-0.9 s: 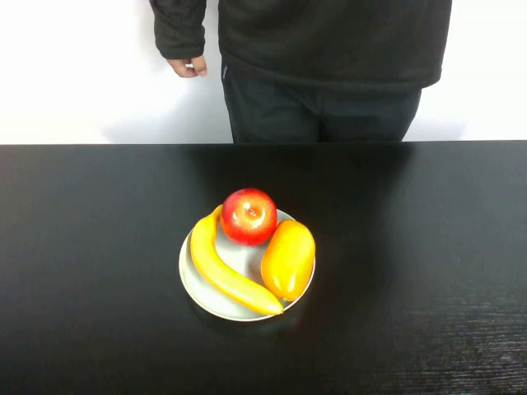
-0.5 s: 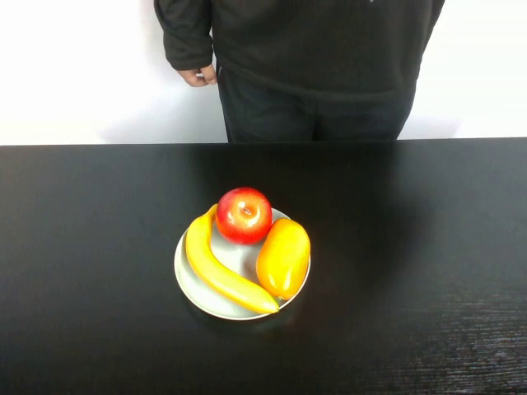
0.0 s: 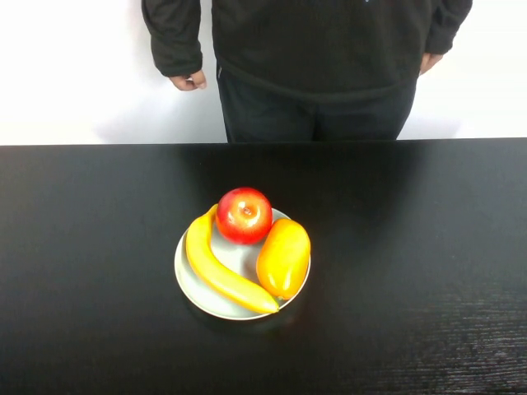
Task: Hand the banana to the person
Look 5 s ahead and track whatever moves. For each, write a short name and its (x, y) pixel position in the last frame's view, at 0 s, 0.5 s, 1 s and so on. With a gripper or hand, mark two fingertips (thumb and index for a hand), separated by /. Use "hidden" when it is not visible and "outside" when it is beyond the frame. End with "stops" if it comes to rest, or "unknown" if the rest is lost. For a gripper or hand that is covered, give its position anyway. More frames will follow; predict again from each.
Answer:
red apple: (244, 216) (244, 216) (244, 216) (244, 216) (244, 216) (244, 216) (245, 216) (247, 216) (252, 216) (253, 217) (272, 228)
yellow-orange mango: (283, 258) (283, 258) (283, 258) (283, 258) (283, 258) (283, 258) (283, 259) (283, 260) (282, 264) (281, 266) (279, 283)
human hand on the left: (203, 86)/(194, 88) (212, 96)/(204, 99) (209, 98)/(202, 101) (209, 99)/(202, 102) (212, 99)/(205, 102) (212, 99)/(206, 102) (211, 99)/(204, 102) (209, 99)/(202, 101) (205, 99)/(198, 101) (202, 97)/(195, 100) (195, 93)/(188, 95)
human hand on the right: (422, 70)/(418, 75) (421, 79)/(416, 88) (421, 86)/(418, 96) (421, 89)/(421, 98) (423, 85)/(423, 93) (422, 85)/(422, 93) (422, 85)/(421, 94) (422, 86)/(421, 95) (423, 87)/(423, 96) (427, 87)/(427, 96) (427, 85)/(427, 94)
robot's left gripper: outside outside outside (12, 346)/(12, 346) (87, 301)/(87, 301) (204, 284)/(205, 284) (200, 282)/(235, 276) (206, 282)/(240, 275) (203, 282)/(237, 277) (204, 286)/(237, 281) (209, 284)/(229, 281)

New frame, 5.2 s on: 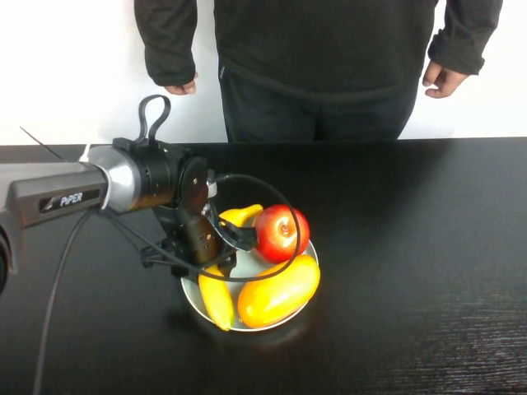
yellow banana: (214, 260) (190, 233) (134, 202) (206, 124) (267, 112) (280, 121) (277, 129) (275, 125) (274, 118) (269, 122) (264, 124)
human hand on the left: (192, 91)/(184, 93) (183, 99)/(192, 83) (196, 138)/(283, 185) (189, 154)/(267, 198) (193, 144)/(267, 180) (211, 142)/(264, 169) (241, 133)/(261, 171) (254, 119)/(262, 158) (253, 113)/(263, 138) (248, 117)/(258, 142) (244, 119)/(254, 144)
human hand on the right: (426, 84)/(426, 93) (423, 87)/(424, 98) (434, 75)/(435, 88) (439, 71)/(438, 78) (438, 73)/(434, 79) (443, 72)/(434, 78) (444, 71)/(433, 77) (438, 70)/(432, 78) (432, 70)/(431, 80) stops
robot's left gripper: (209, 280)/(229, 277) (179, 251)/(203, 249) (109, 219)/(138, 225) (173, 125)/(191, 144) (260, 115)/(272, 134) (262, 119)/(277, 140) (229, 76)/(256, 108) (112, 206)/(112, 206) (62, 301)/(62, 302) outside outside

